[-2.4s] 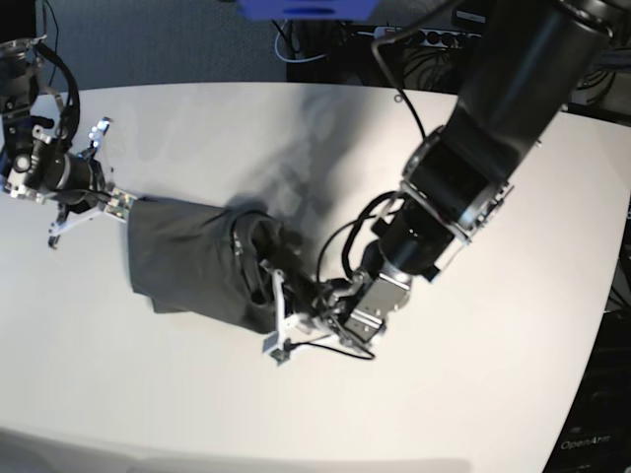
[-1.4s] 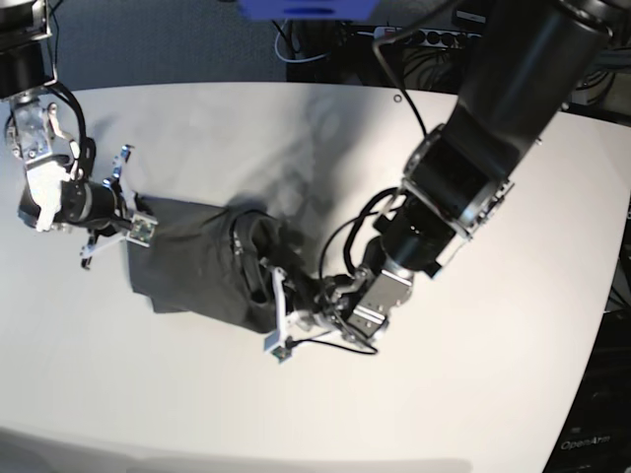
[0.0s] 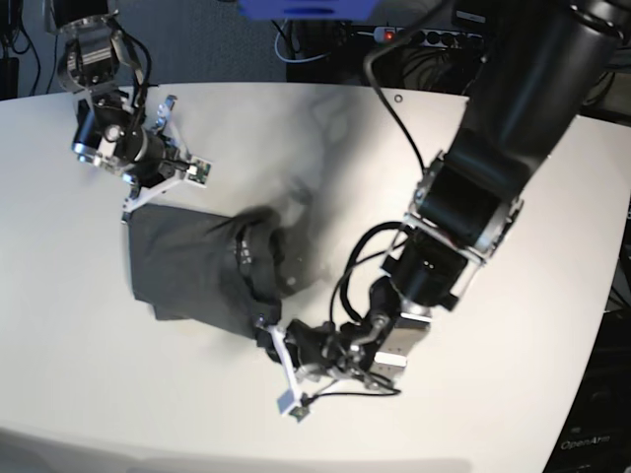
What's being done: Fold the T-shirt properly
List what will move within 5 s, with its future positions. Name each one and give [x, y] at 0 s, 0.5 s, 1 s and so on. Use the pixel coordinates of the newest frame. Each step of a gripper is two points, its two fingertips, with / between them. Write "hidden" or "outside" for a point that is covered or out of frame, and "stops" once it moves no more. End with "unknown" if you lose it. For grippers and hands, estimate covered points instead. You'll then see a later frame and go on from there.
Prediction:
dark grey T-shirt: [203, 268] [203, 268] [203, 268] [204, 269] [203, 272] [187, 279] [183, 282] [182, 282] [182, 282] [184, 287] [185, 296]
robot's left gripper: [272, 352]/[271, 351] [278, 347]/[277, 345] [265, 273]/[265, 272] [283, 239]/[283, 238] [297, 251]/[297, 250] [266, 265]/[266, 263] [284, 340]/[282, 339] [271, 322]/[270, 321] [237, 268]/[236, 266] [247, 289]/[246, 288] [257, 339]/[256, 338]
robot's right gripper: [170, 200]/[170, 200] [172, 199]/[171, 199] [169, 199]/[168, 200] [172, 200]/[172, 200] [172, 203]/[172, 203] [173, 200]/[172, 200] [172, 184]/[171, 185] [159, 188]/[159, 189] [161, 188]/[161, 188] [162, 187]/[162, 188] [152, 188]/[152, 189]

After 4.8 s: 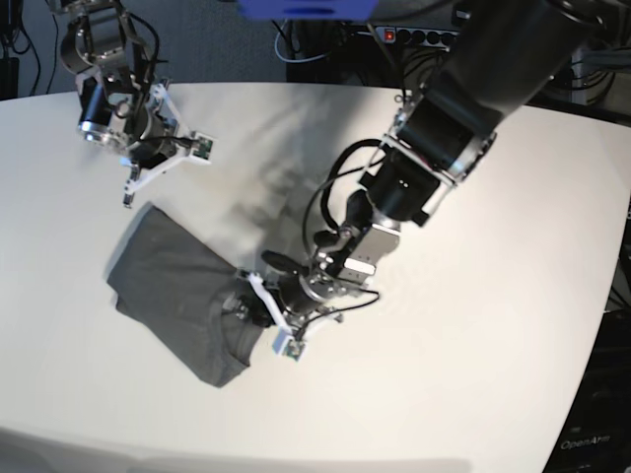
dark grey T-shirt: [185, 296] [185, 296] [185, 296] [185, 296] [191, 306] [197, 308] [201, 301] stops
robot's left gripper: [257, 324]/[256, 323] [252, 340]/[251, 340] [257, 331]/[256, 331] [265, 321]/[264, 321] [264, 337]/[262, 337] [277, 358]/[276, 357] [279, 354]/[277, 354] [307, 350]/[306, 350] [311, 331]/[310, 330] [296, 325]/[295, 324] [275, 348]/[274, 347]
robot's right gripper: [162, 185]/[162, 186] [101, 227]/[101, 228] [97, 261]/[97, 262] [123, 259]/[123, 260] [148, 254]/[148, 254] [195, 228]/[195, 229] [225, 212]/[225, 213] [163, 217]/[163, 218] [154, 229]/[153, 230] [148, 228]/[148, 228] [143, 198]/[142, 199]

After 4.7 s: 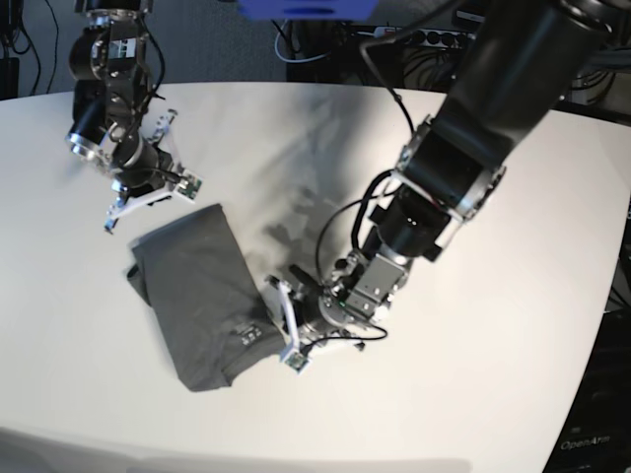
dark grey T-shirt: [201, 301] [201, 301] [201, 301] [205, 300] [213, 300] [221, 299] stops
robot's left gripper: [289, 332]/[287, 331] [275, 342]/[274, 341] [279, 310]/[278, 309] [280, 306]/[279, 305] [285, 306]/[284, 306] [310, 316]/[309, 315] [365, 323]/[364, 323] [363, 267]/[362, 267] [433, 261]/[431, 261] [490, 157]/[489, 156] [488, 84]/[487, 83]
robot's right gripper: [146, 226]/[146, 227] [138, 199]/[138, 200] [109, 271]/[108, 271] [126, 297]/[126, 297] [154, 274]/[154, 274] [189, 249]/[189, 250] [164, 255]/[164, 255] [117, 222]/[116, 222] [106, 170]/[106, 170] [91, 112]/[91, 112] [129, 52]/[129, 52]

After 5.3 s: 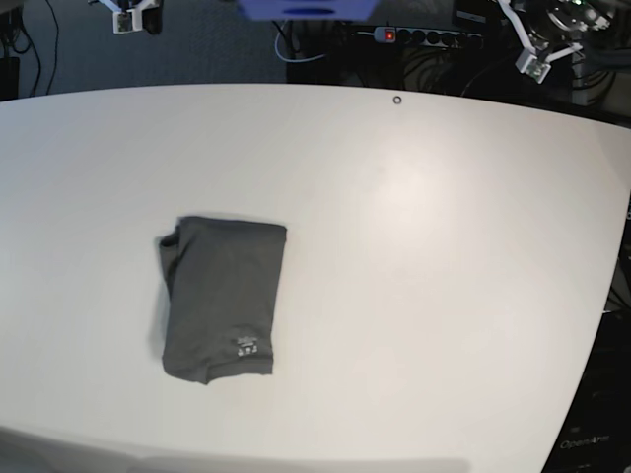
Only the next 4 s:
robot's left gripper: [504, 45]/[503, 44] [477, 13]/[476, 13] [464, 3]/[462, 3] [451, 6]/[450, 5] [443, 16]/[442, 16] [423, 22]/[421, 21] [418, 46]/[417, 46] [415, 51]/[414, 51] unknown
robot's right gripper: [160, 31]/[160, 31] [183, 26]/[183, 26] [196, 26]/[195, 26] [205, 27]/[205, 26] [190, 22]/[189, 22] [191, 18]/[191, 18] [181, 30]/[181, 30] [181, 36]/[181, 36] unknown

